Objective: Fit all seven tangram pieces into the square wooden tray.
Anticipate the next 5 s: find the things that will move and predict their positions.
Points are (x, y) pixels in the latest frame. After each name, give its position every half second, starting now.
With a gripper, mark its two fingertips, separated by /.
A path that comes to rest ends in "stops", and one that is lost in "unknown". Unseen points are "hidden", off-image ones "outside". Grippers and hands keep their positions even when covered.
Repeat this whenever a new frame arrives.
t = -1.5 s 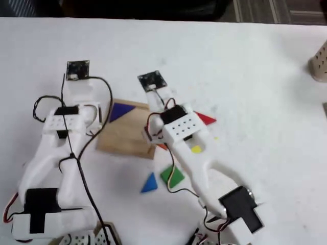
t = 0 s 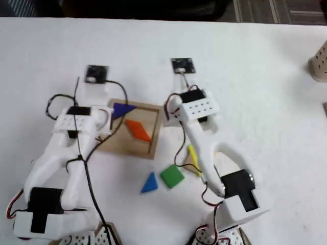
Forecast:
orange parallelogram: (138, 131) hidden hidden hidden (141, 122) (140, 118) (141, 112) stops
left gripper: (100, 128)/(106, 128) (113, 132)/(119, 133) (126, 136)/(132, 138) (133, 132)/(138, 135) (131, 128)/(137, 130) (127, 125)/(133, 127) (131, 119)/(137, 120) (131, 119)/(137, 120) (118, 122)/(124, 123) (104, 124)/(110, 126) (101, 125)/(107, 126)
right gripper: (176, 126)/(190, 123) (179, 124)/(194, 122) (183, 123)/(198, 122) (190, 119)/(205, 119) (191, 119)/(206, 119) (191, 119)/(206, 119) (191, 119)/(206, 119) (191, 119)/(206, 119) (189, 123)/(205, 124) (188, 128)/(204, 128) (182, 141)/(199, 139)

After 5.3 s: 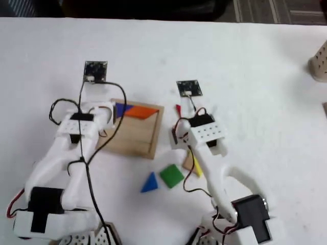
right gripper: (181, 146)/(198, 143) (183, 151)/(200, 147) (180, 169)/(197, 162) (186, 170)/(202, 163) (183, 170)/(200, 162) (181, 170)/(197, 162) (183, 169)/(197, 163) (184, 168)/(196, 163) (180, 165)/(192, 161) (182, 164)/(193, 160) (170, 156)/(182, 152)

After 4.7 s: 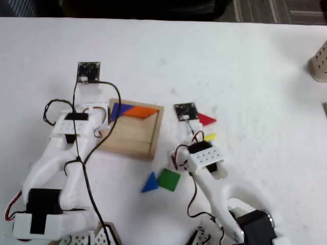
left gripper: (96, 126)/(102, 126) (93, 125)/(99, 125) (90, 124)/(97, 124) (89, 124)/(95, 124) (90, 124)/(96, 124) (100, 132)/(106, 133) (120, 142)/(126, 144) (129, 138)/(136, 140) (127, 132)/(134, 134) (123, 129)/(129, 131) (117, 128)/(123, 130)
right gripper: (182, 163)/(194, 160) (162, 151)/(173, 147) (141, 139)/(152, 135) (128, 132)/(140, 127) (136, 129)/(150, 124) (158, 123)/(173, 121) (180, 116)/(194, 117) (189, 112)/(203, 114) stops

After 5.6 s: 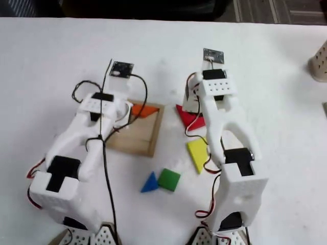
left gripper: (115, 120)/(122, 122) (123, 120)/(130, 121) (123, 122)/(129, 124) (127, 128)/(133, 130) (131, 126)/(137, 128) (118, 126)/(124, 128) (87, 115)/(93, 115) (83, 115)/(89, 115) (68, 115)/(74, 114) (55, 117)/(61, 114) (55, 117)/(61, 114)
right gripper: (189, 111)/(203, 113) (189, 111)/(203, 113) (189, 111)/(203, 113) (189, 111)/(203, 113) (189, 111)/(203, 113) (188, 117)/(202, 118) (161, 159)/(174, 151) (156, 195)/(162, 177) (154, 197)/(156, 176) (153, 195)/(155, 176) (153, 193)/(155, 176)

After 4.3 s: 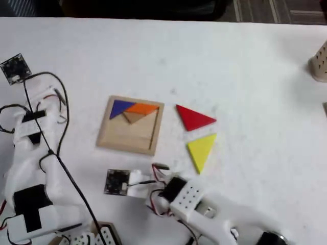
right gripper: (153, 197)/(155, 176) (153, 194)/(155, 176) (153, 191)/(155, 176) (152, 188)/(155, 177) (151, 189)/(152, 177) (151, 188)/(151, 177) (154, 181)/(157, 169) (147, 161)/(152, 150) (131, 146)/(133, 135) (121, 137)/(117, 126) (119, 131)/(115, 118)

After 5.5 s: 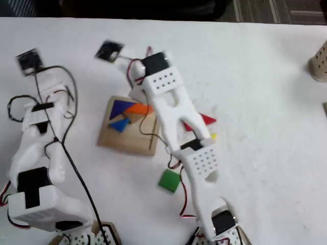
small blue triangle: (120, 125) (120, 125) hidden (122, 129) (120, 130) (118, 133) (117, 135) hidden hidden hidden hidden
left gripper: (63, 111)/(69, 109) (91, 121)/(97, 122) (107, 129)/(113, 131) (109, 129)/(115, 132) (106, 129)/(114, 132) (102, 132)/(112, 137) (100, 133)/(110, 138) (112, 145)/(119, 149) (111, 145)/(118, 148) (107, 141)/(113, 144) (104, 139)/(110, 142)
right gripper: (136, 102)/(143, 90) (164, 116)/(174, 108) (177, 122)/(189, 116) stops

